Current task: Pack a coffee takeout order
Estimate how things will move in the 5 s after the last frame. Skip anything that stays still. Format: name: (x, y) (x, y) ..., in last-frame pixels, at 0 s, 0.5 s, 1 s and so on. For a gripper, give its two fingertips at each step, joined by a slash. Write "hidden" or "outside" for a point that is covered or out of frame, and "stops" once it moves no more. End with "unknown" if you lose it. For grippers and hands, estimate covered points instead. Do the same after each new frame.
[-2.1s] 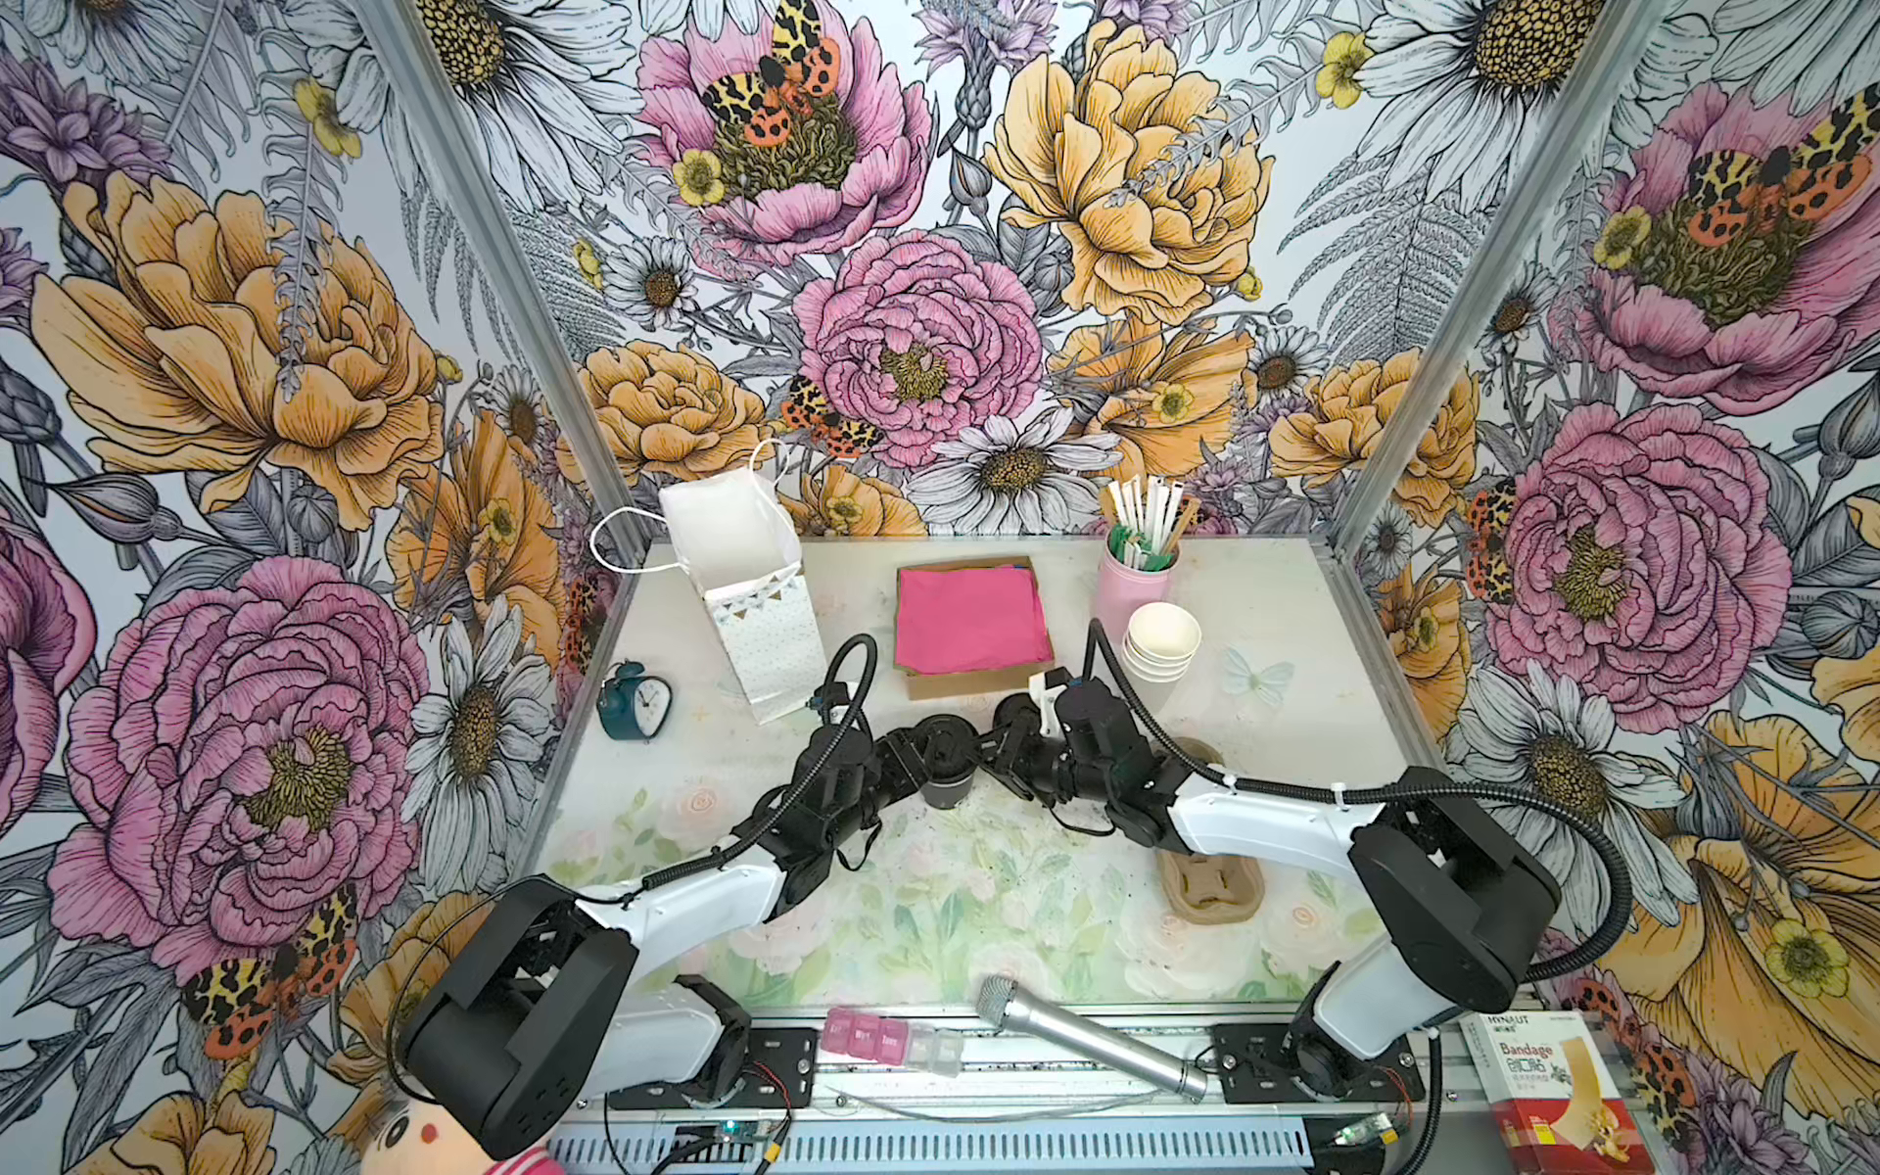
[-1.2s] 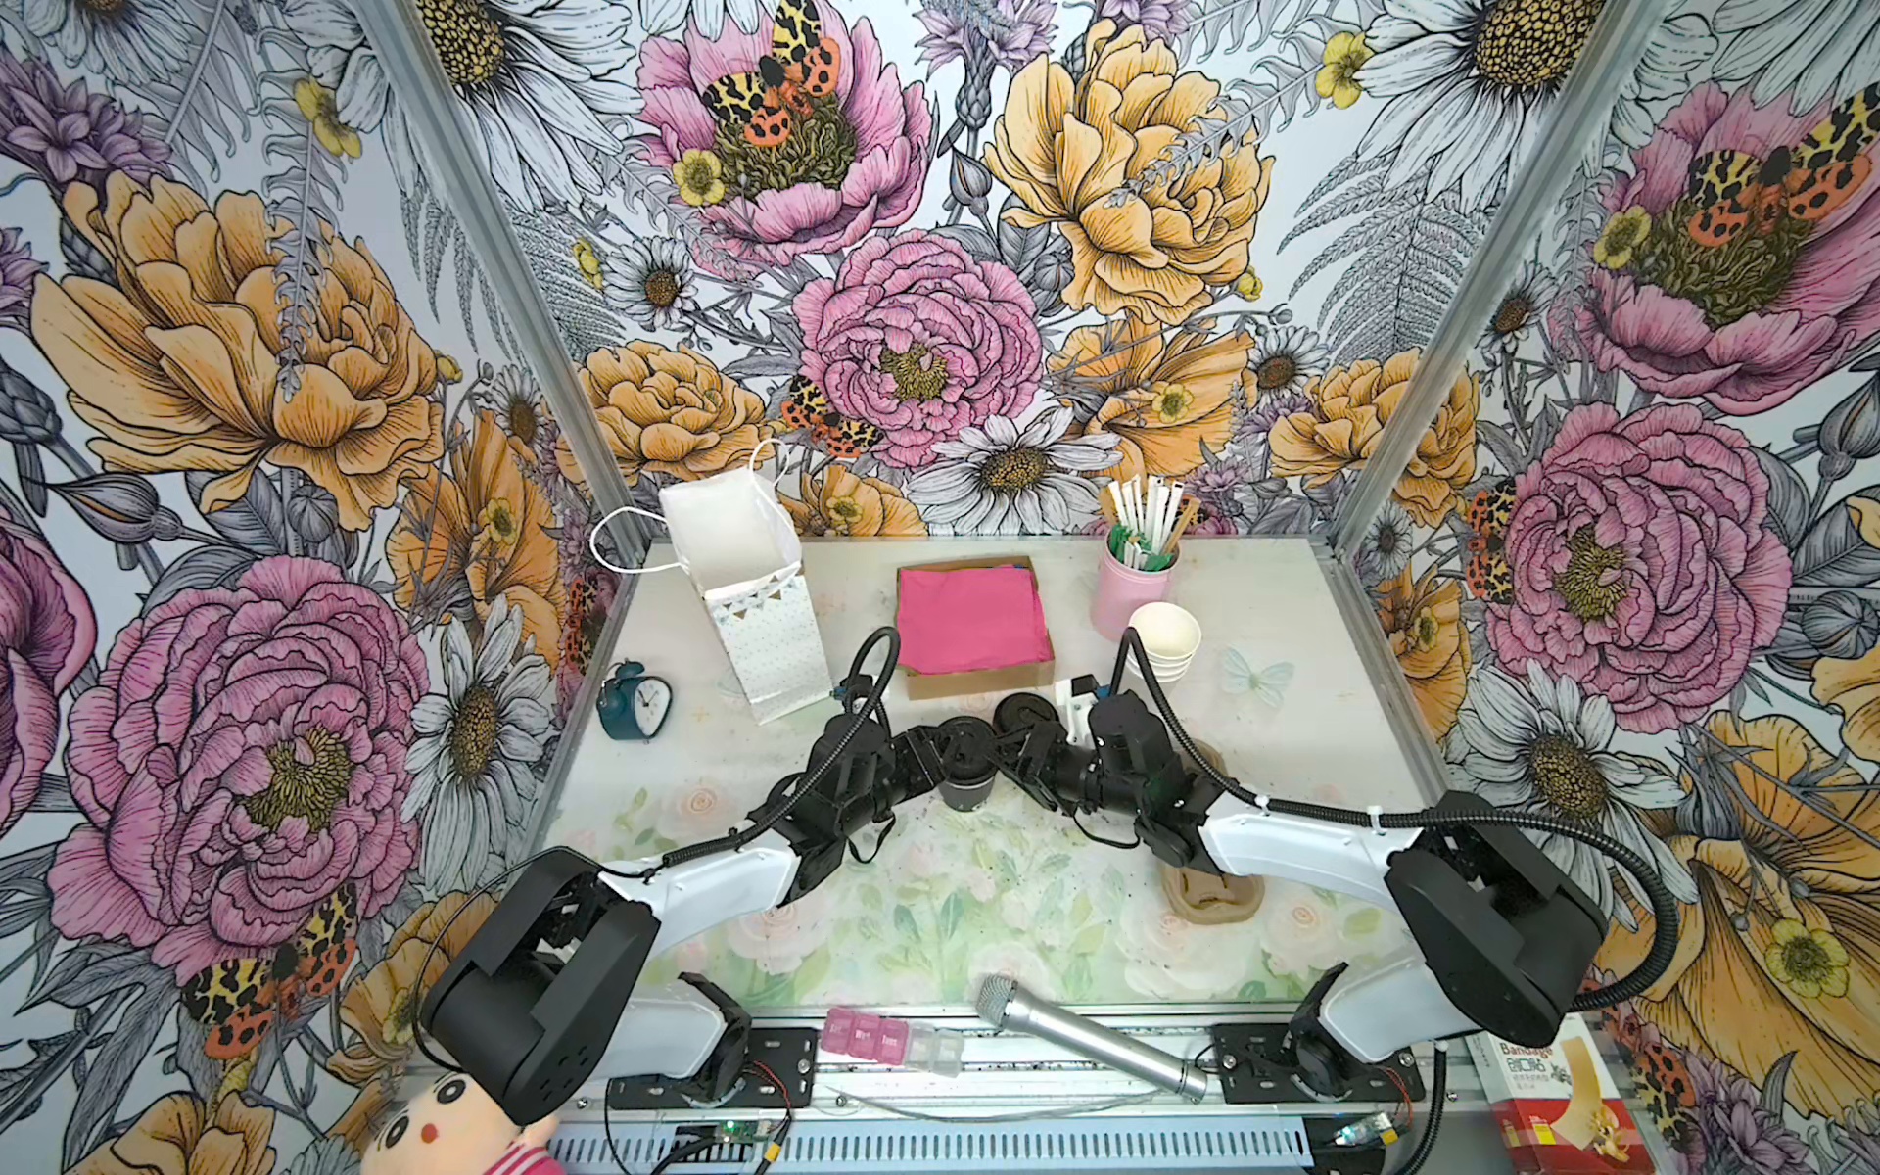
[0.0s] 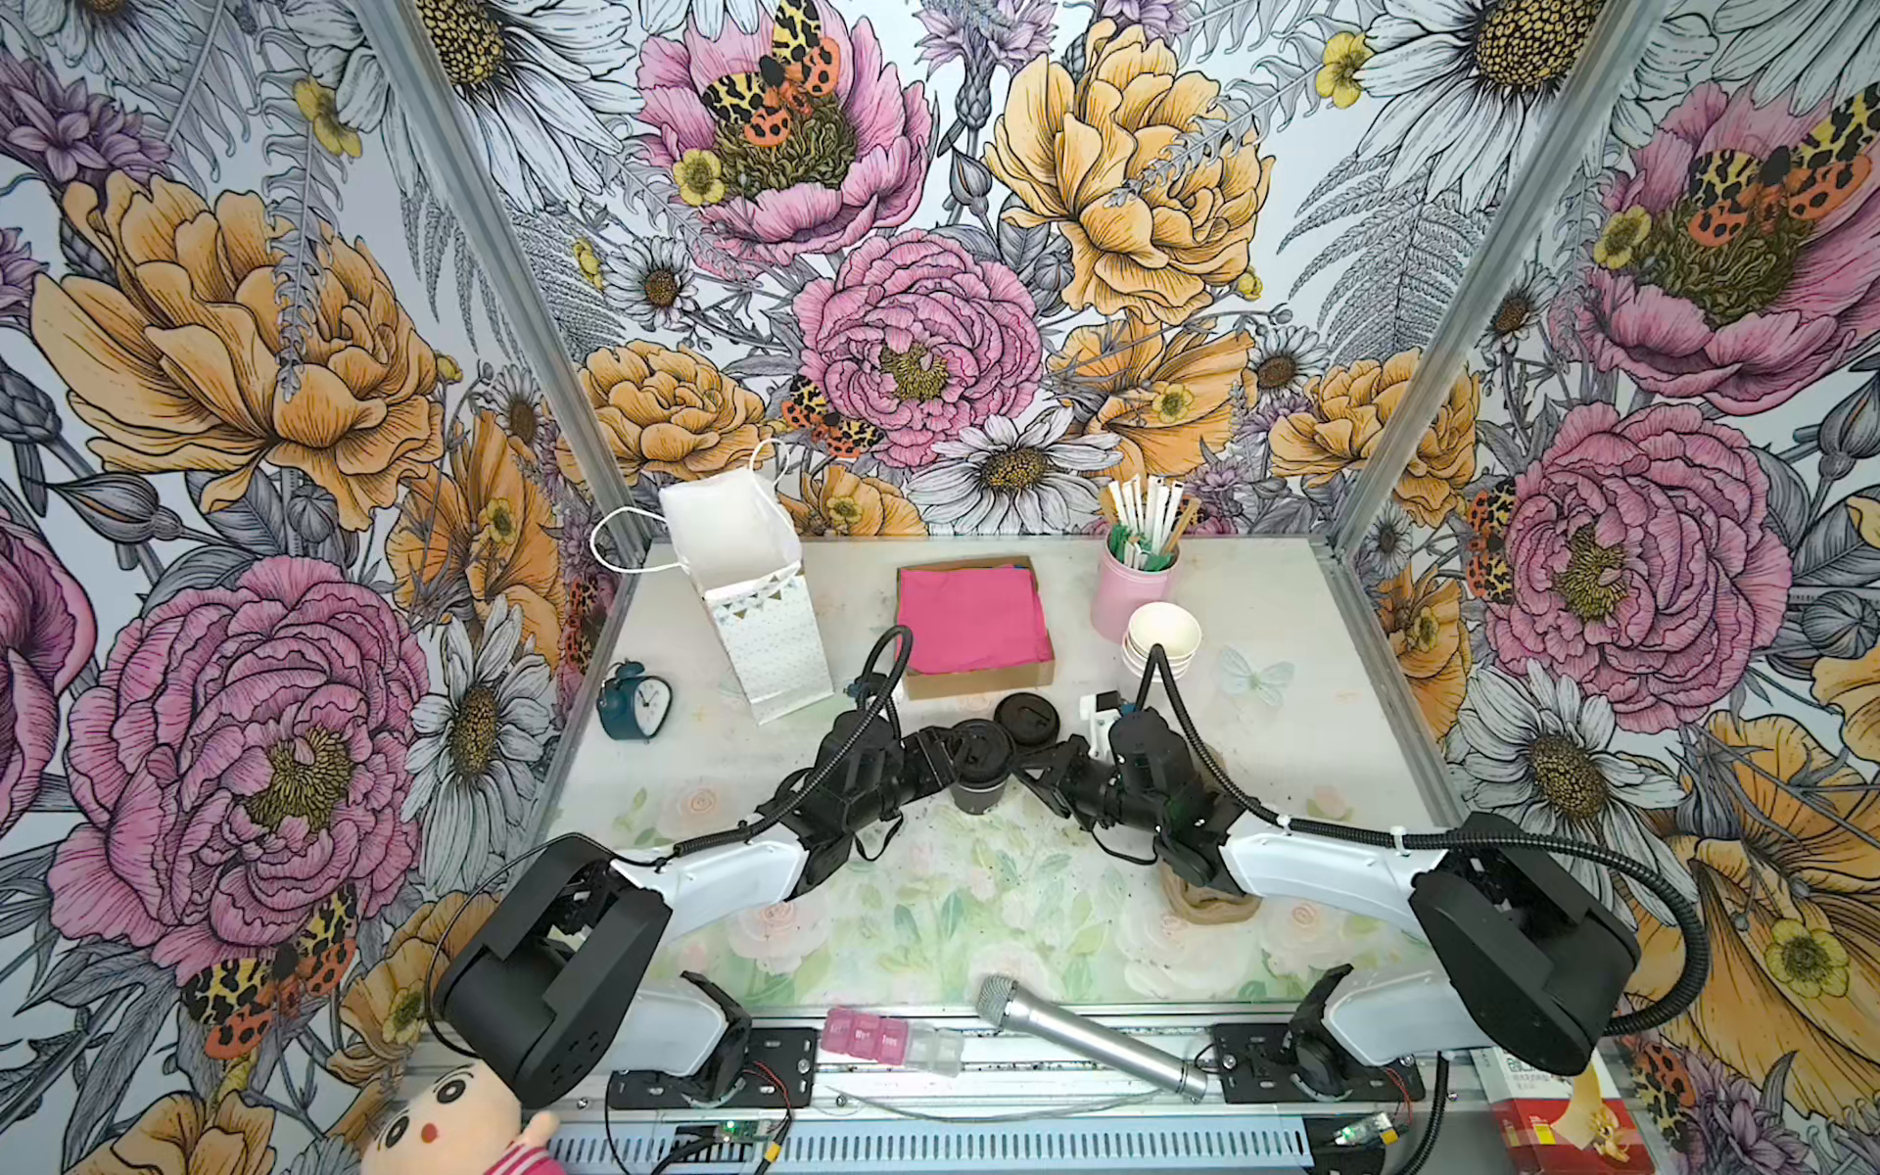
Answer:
dark coffee cup with black lid: (978, 764) (978, 759) (976, 753) (973, 750) (971, 748) (971, 748) (977, 769) (971, 791) stops
left gripper: (958, 778)/(946, 728) (958, 774)/(946, 724) (955, 770)/(944, 720) (952, 767)/(941, 717) (950, 765)/(938, 715) (950, 765)/(938, 715) (959, 782)/(948, 732) (945, 799)/(939, 749) (912, 812)/(917, 762) (878, 825)/(896, 775) (881, 828)/(897, 779)
right gripper: (1010, 770)/(1022, 743) (1010, 762)/(1020, 736) (1008, 756)/(1017, 730) (1005, 753)/(1014, 726) (1003, 751)/(1012, 724) (1003, 751)/(1012, 724) (1016, 764)/(1024, 733) (1020, 768)/(1025, 732) (992, 791)/(996, 749) (963, 814)/(967, 767) (955, 810)/(955, 762)

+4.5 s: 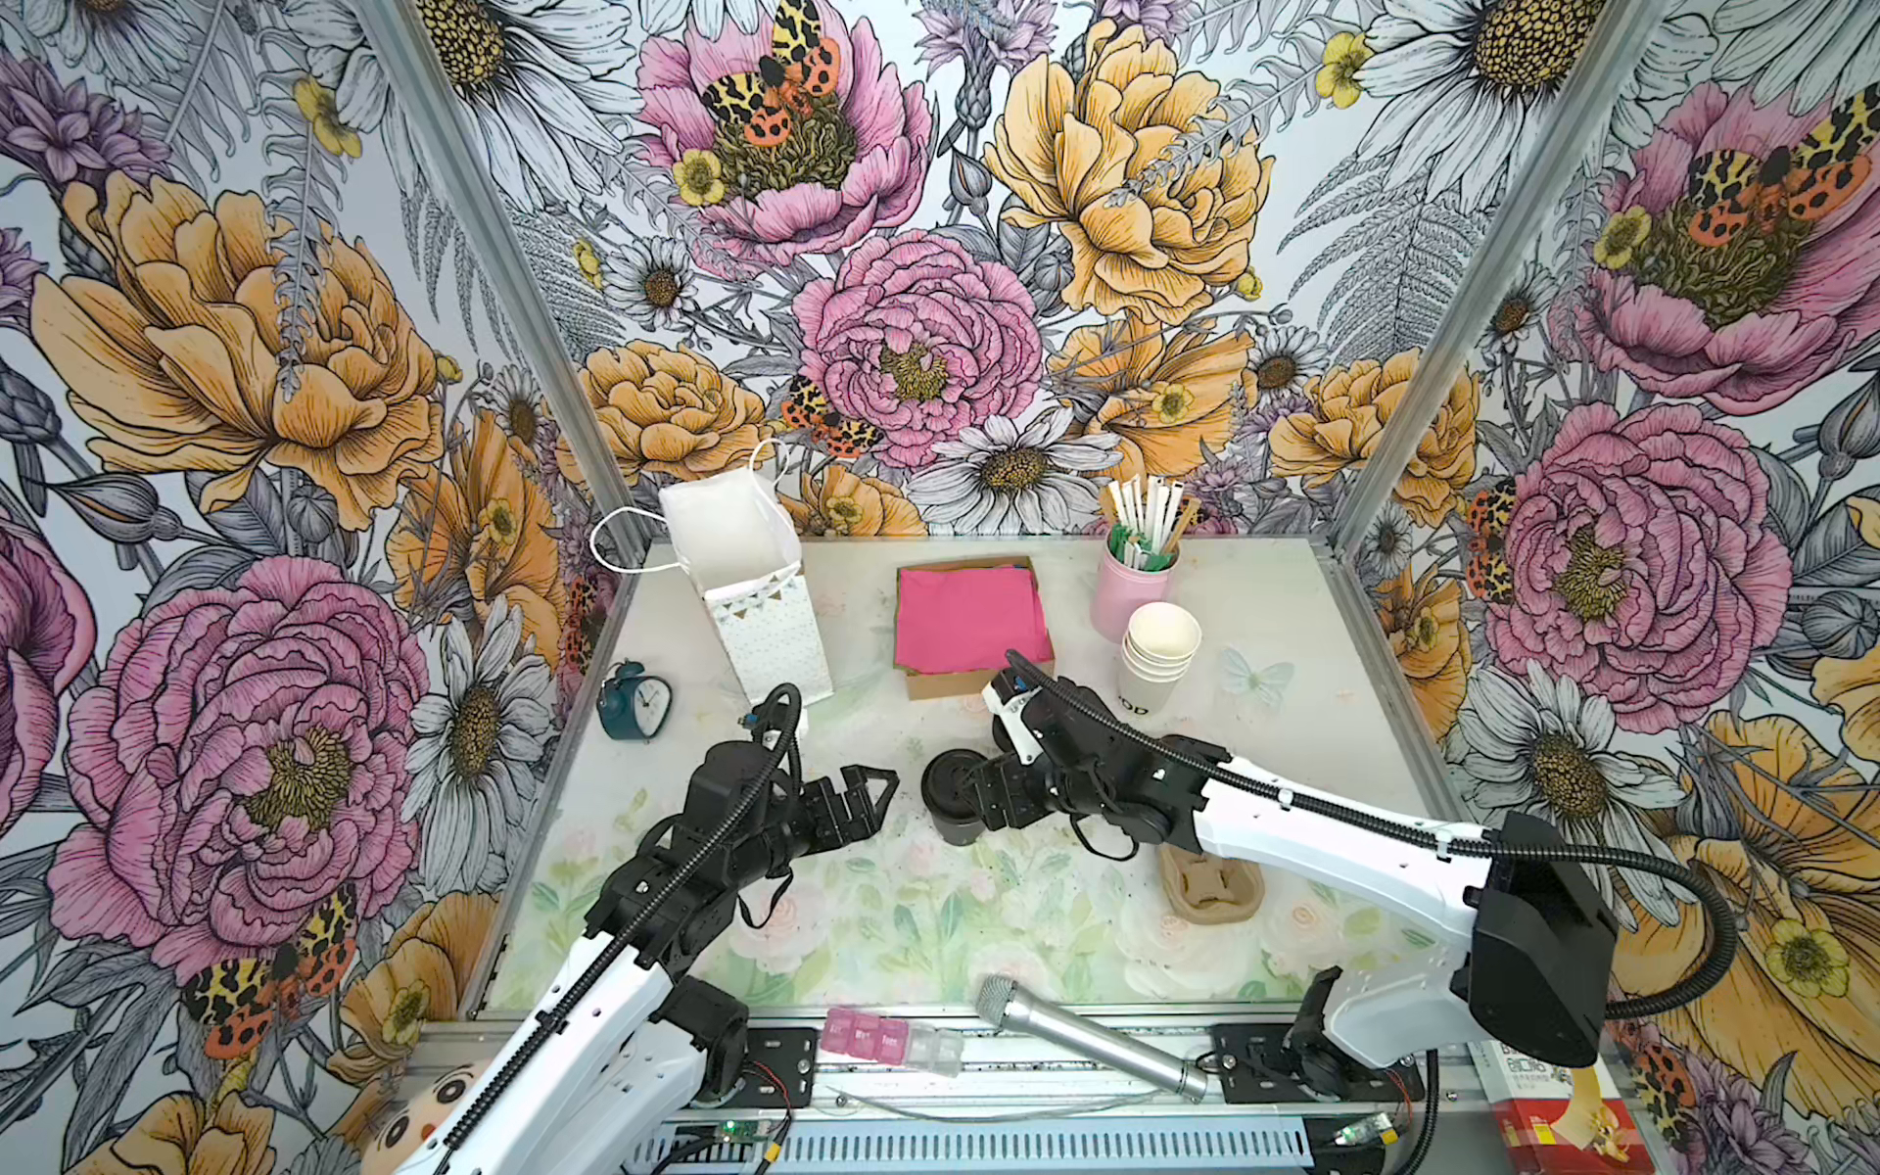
dark coffee cup with black lid: (958, 796) (958, 791) (958, 787) (958, 783) (958, 781) (958, 781) (958, 781) (956, 781) (950, 776) (836, 780) (742, 786)
left gripper: (878, 825)/(896, 775) (881, 828)/(897, 779) (883, 830)/(898, 783) (898, 820)/(912, 776) (939, 805)/(945, 757) (973, 798)/(975, 747) (986, 795)/(989, 748) (992, 805)/(995, 755) (985, 805)/(988, 752) (869, 800)/(860, 750) (774, 792)/(756, 744)
right gripper: (963, 814)/(967, 767) (955, 810)/(955, 762) (947, 807)/(943, 757) (968, 807)/(964, 758) (1015, 794)/(1009, 747) (1057, 788)/(1046, 743) (1073, 791)/(1062, 747) stops

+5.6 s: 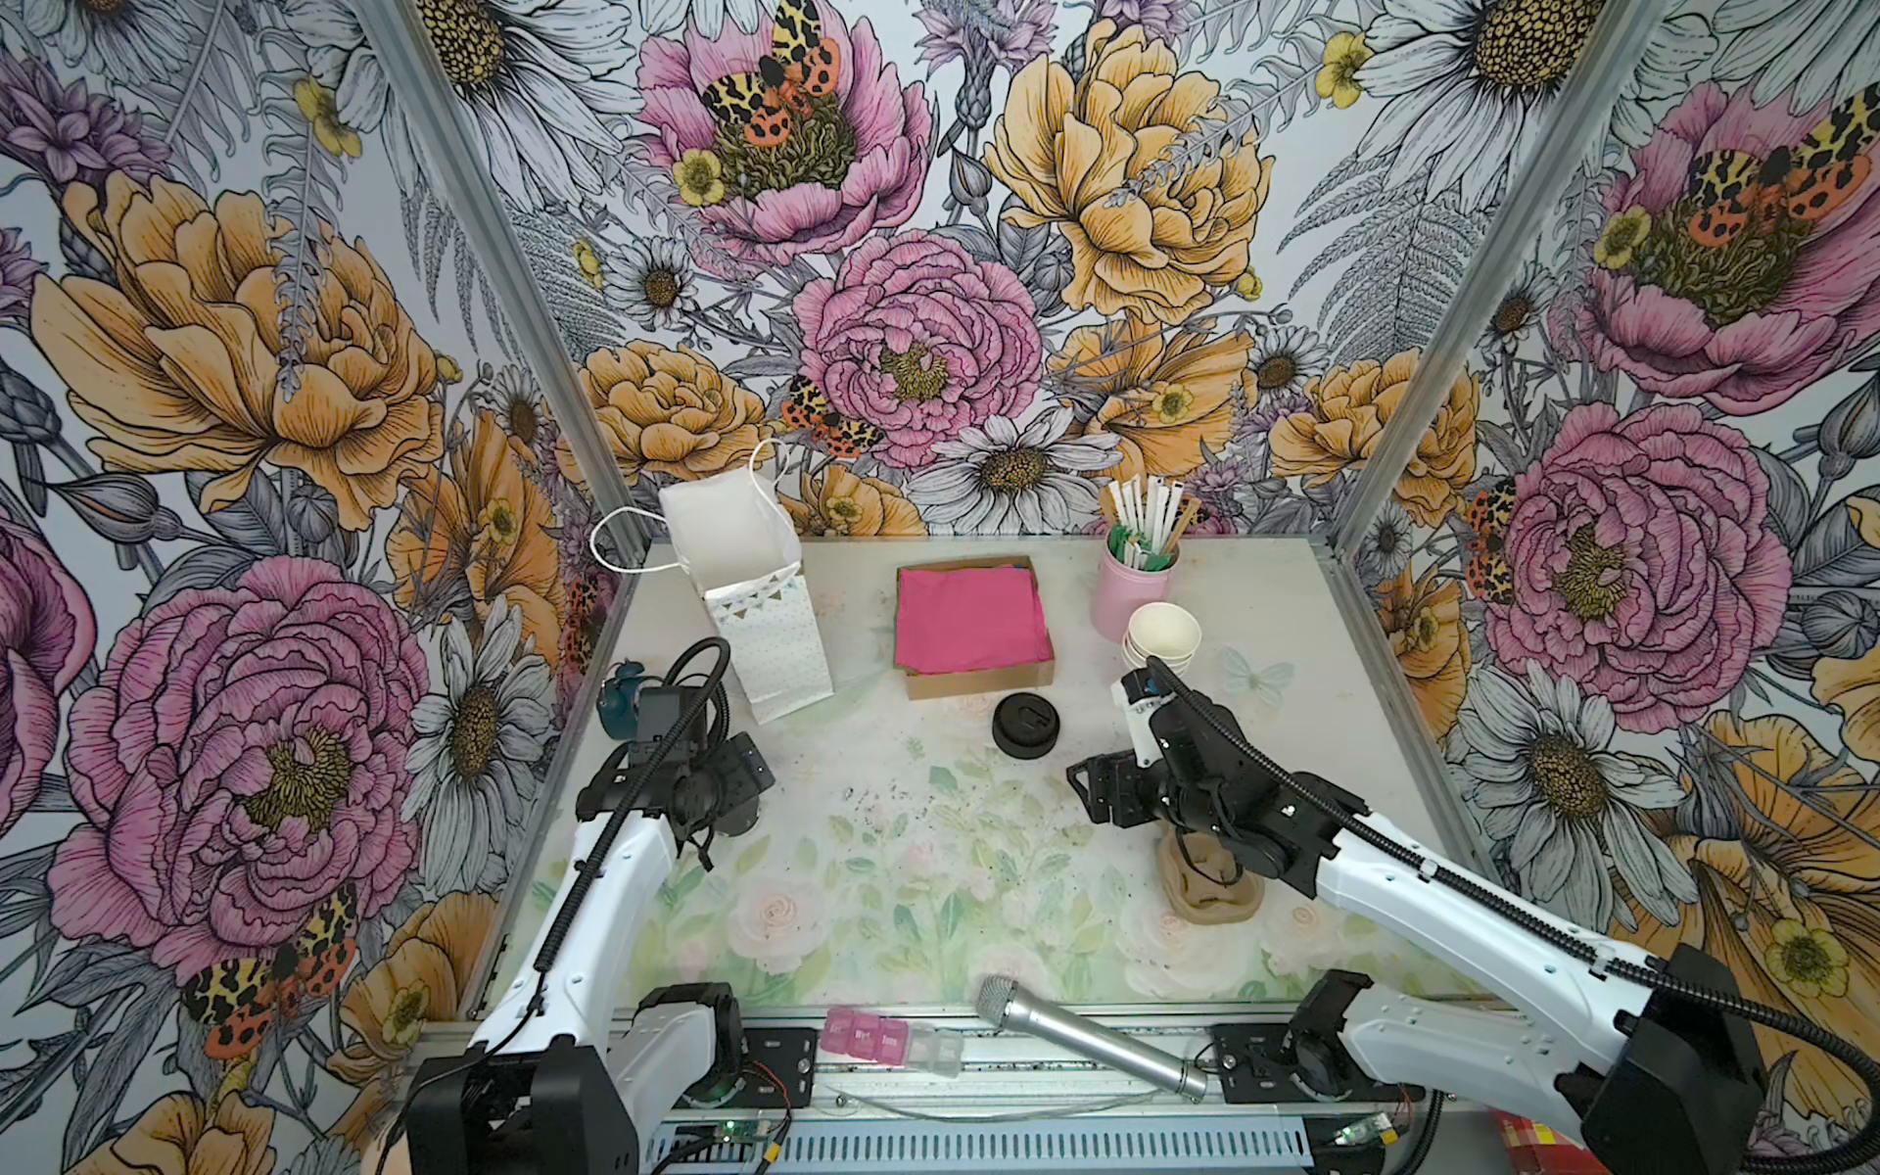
dark coffee cup with black lid: (732, 790) (831, 775) (1014, 731) (1083, 726) stops
left gripper: (764, 793)/(743, 743) (861, 793)/(846, 740) (1046, 755)/(1043, 708) (1118, 751)/(1117, 703) (1097, 748)/(1100, 697) (1025, 722)/(1028, 670) (924, 755)/(923, 702) (869, 793)/(866, 740) stops
right gripper: (1084, 814)/(1066, 770) (1104, 805)/(1084, 758) (1184, 775)/(1172, 731) (1214, 774)/(1203, 727) (1215, 784)/(1203, 738) (1211, 804)/(1200, 762) (1198, 821)/(1190, 783) (1184, 822)/(1178, 787) (1178, 825)/(1172, 793) (1181, 820)/(1175, 796) (1189, 807)/(1183, 786)

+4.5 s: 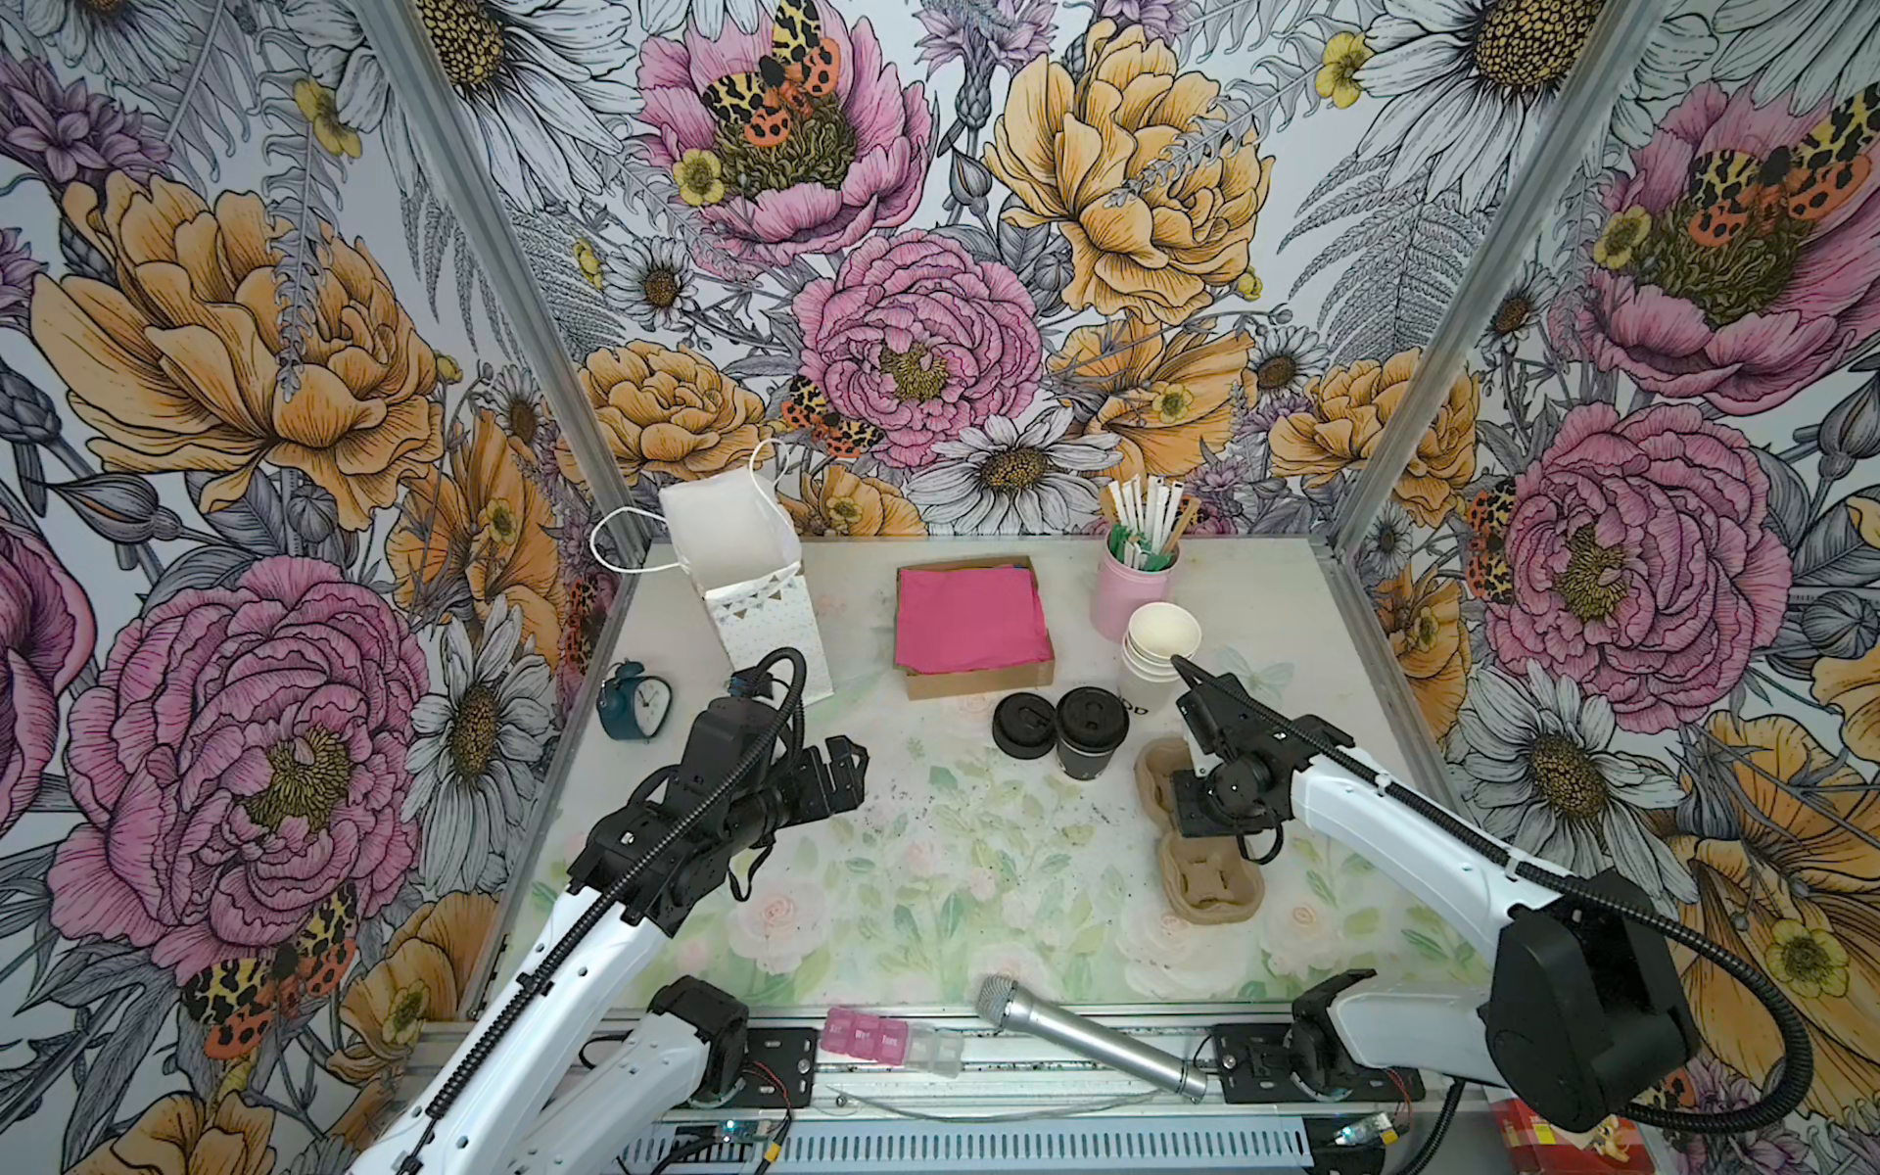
brown pulp cup carrier: (1198, 822) (1203, 812) (1218, 763) (1225, 725) (1217, 722) (1209, 720) (1209, 718) (1204, 702) (1119, 690) (949, 696) (937, 662)
white paper bag with handles: (746, 596) (746, 596) (746, 596) (747, 596) (748, 596) (749, 596) (751, 594) (787, 602) (864, 684) (858, 696) (875, 704)
left gripper: (861, 799)/(858, 746) (859, 801)/(858, 748) (806, 721)/(801, 665) (742, 624)/(726, 568) (730, 597)/(712, 547) (719, 569)/(699, 527) (725, 560)/(706, 519) (761, 608)/(746, 567) (849, 731)/(840, 705) (875, 761)/(864, 737) (880, 775)/(869, 752)
right gripper: (1181, 820)/(1175, 796) (1189, 807)/(1183, 786) (1206, 767)/(1198, 747) (1213, 737)/(1204, 716) (1204, 736)/(1195, 715) (1194, 735)/(1186, 714) (1195, 732)/(1186, 712) (1195, 711)/(1187, 690) (1110, 702)/(1101, 681) (940, 705)/(931, 684) (925, 668)/(919, 648)

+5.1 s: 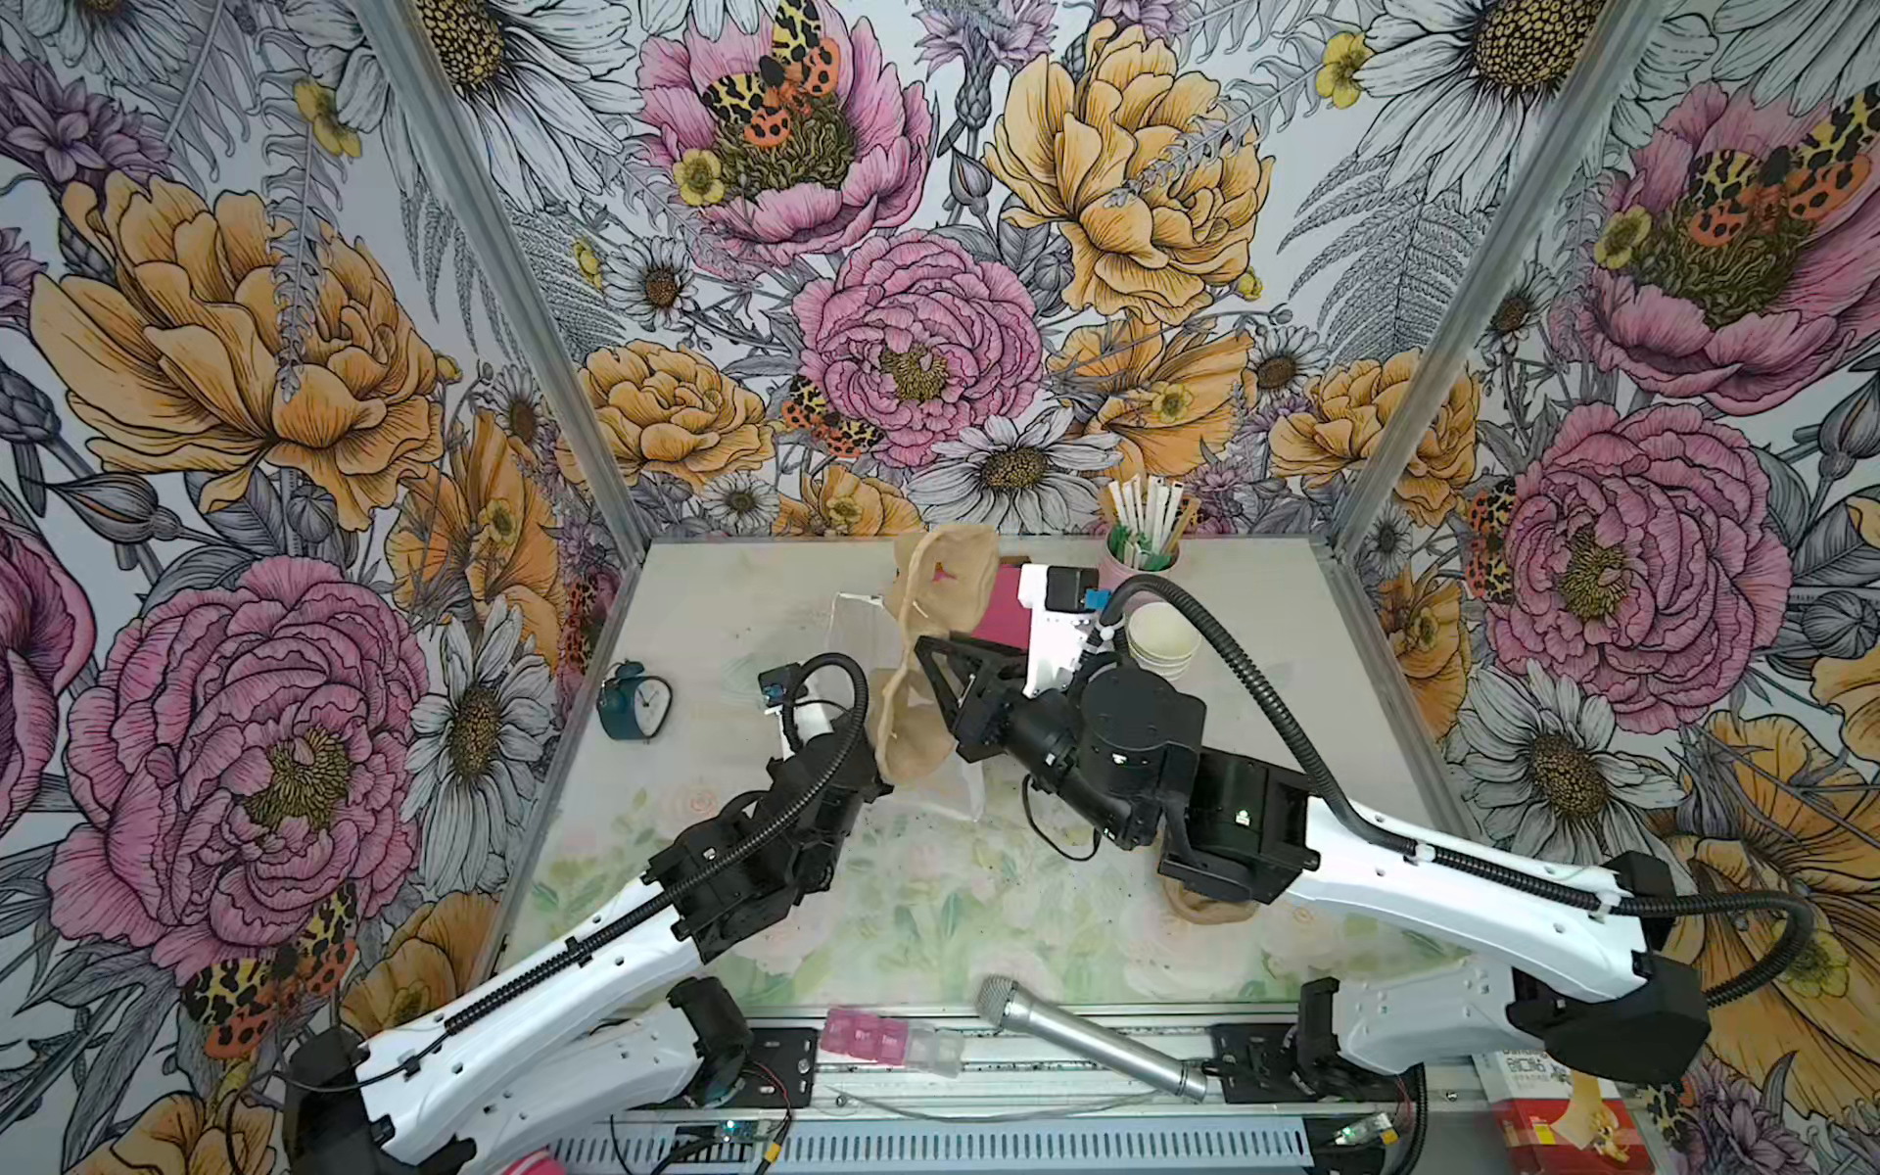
brown pulp cup carrier: (934, 655) (943, 640) (947, 695) (944, 725) (951, 729) (961, 726) (959, 733) (953, 740) stops
white paper bag with handles: (878, 705) (884, 708) (901, 714) (916, 719) (935, 717) (954, 714) (956, 718) (953, 723) (944, 726) stops
left gripper: (881, 778)/(869, 755) (887, 781)/(875, 758) (896, 783)/(884, 760) (901, 787)/(889, 763) (916, 793)/(904, 771) (933, 800)/(922, 780) (930, 811)/(918, 790) (921, 820)/(910, 799) (916, 824)/(905, 802) stops
right gripper: (922, 661)/(916, 640) (937, 649)/(931, 629) (935, 708)/(929, 688) (937, 742)/(931, 722) (942, 746)/(936, 725) (948, 741)/(942, 721) (931, 740)/(925, 720) (912, 740)/(906, 719) (903, 739)/(897, 717) stops

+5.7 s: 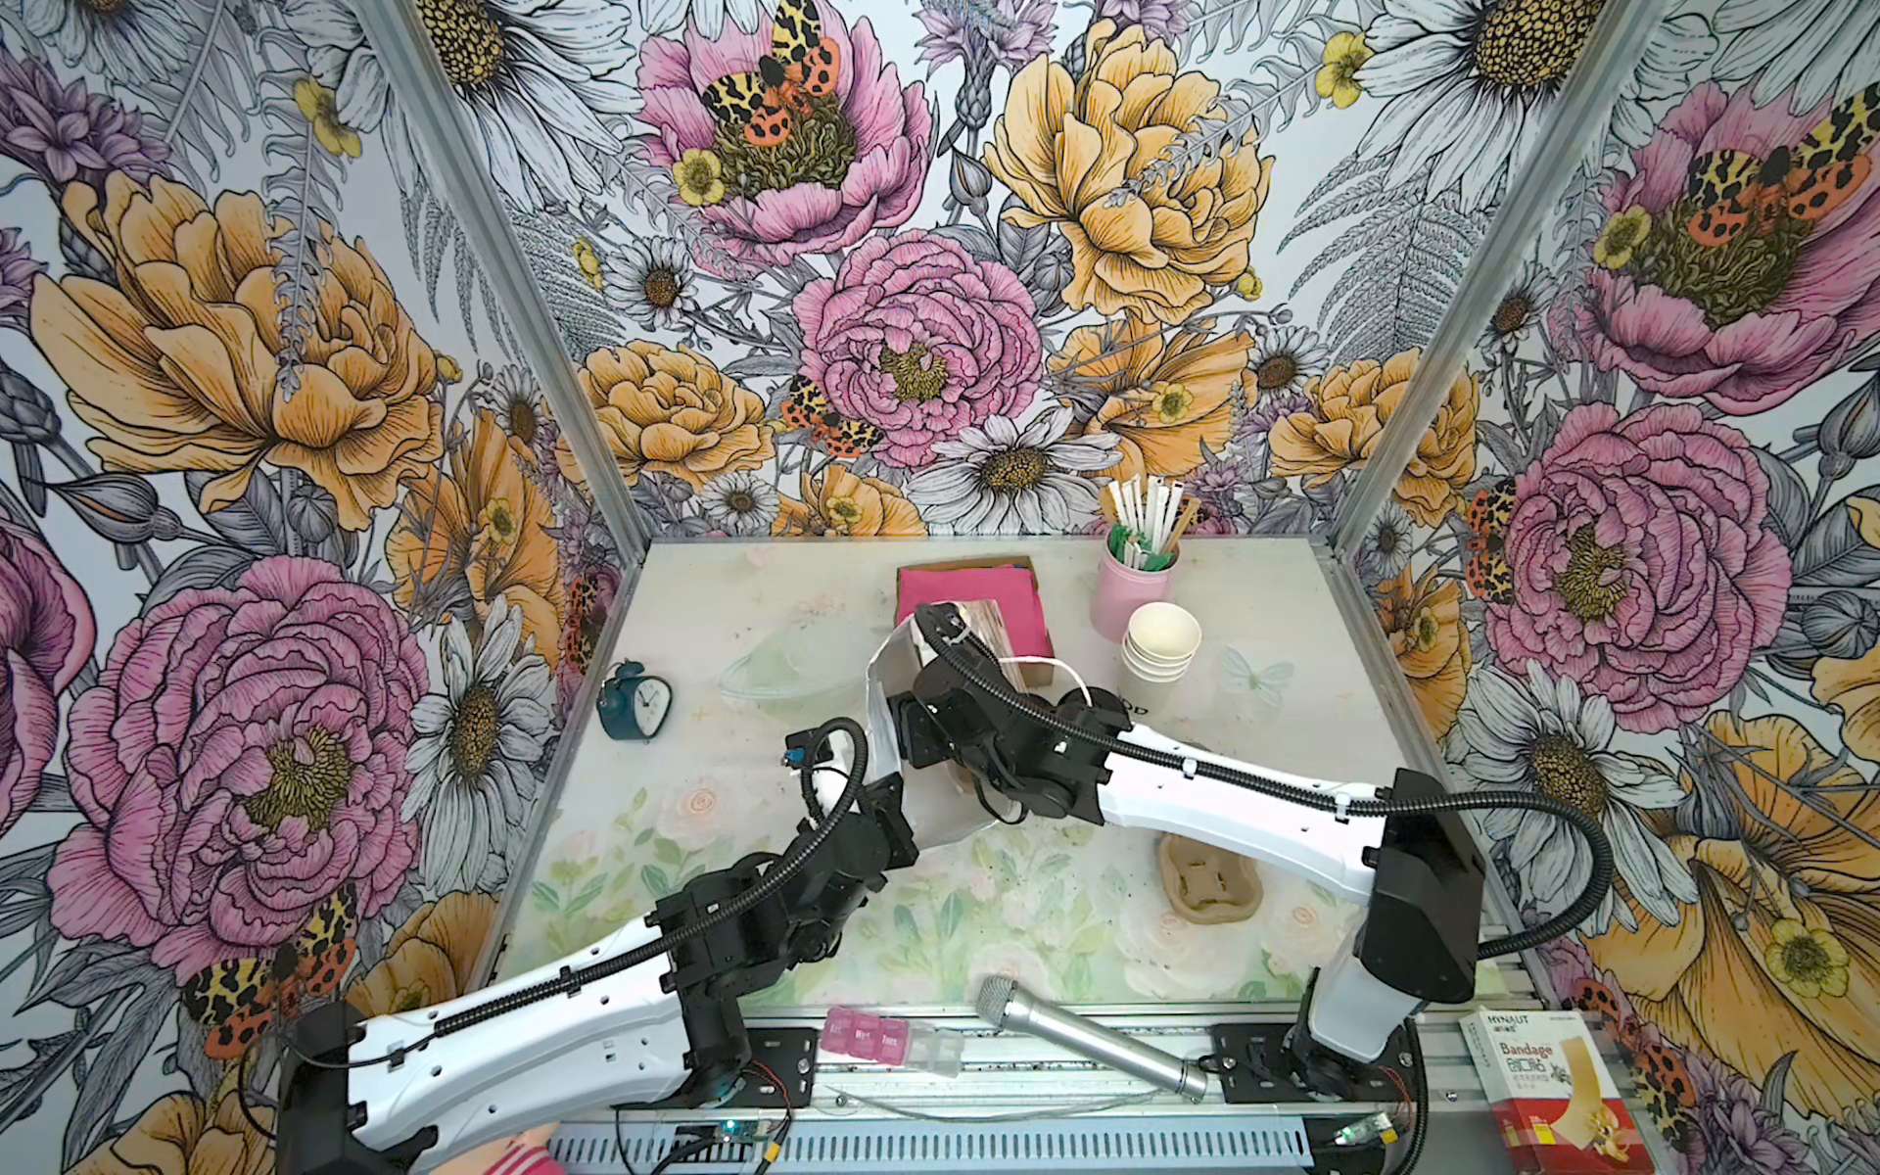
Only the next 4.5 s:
brown pulp cup carrier: (940, 743) (937, 743) (934, 737) (916, 749) (899, 761) (884, 776) (870, 791) stops
white paper bag with handles: (943, 726) (940, 728) (937, 749) (903, 749) (874, 751) stops
left gripper: (911, 846)/(899, 787) (908, 849)/(893, 784) (896, 834)/(881, 773) (865, 826)/(852, 784) (843, 821)/(831, 795) (852, 825)/(837, 797) (839, 801)/(825, 760) (835, 750)/(820, 685) (813, 705)/(806, 644) (815, 661)/(807, 614)
right gripper: (902, 752)/(893, 708) (884, 755)/(866, 705) (878, 740)/(843, 679) (960, 713)/(921, 643) (1033, 694)/(995, 619) (1063, 710)/(1039, 643) (1062, 721)/(1037, 653) (1070, 725)/(1052, 660) (1098, 747)/(1090, 691) (1100, 752)/(1094, 699)

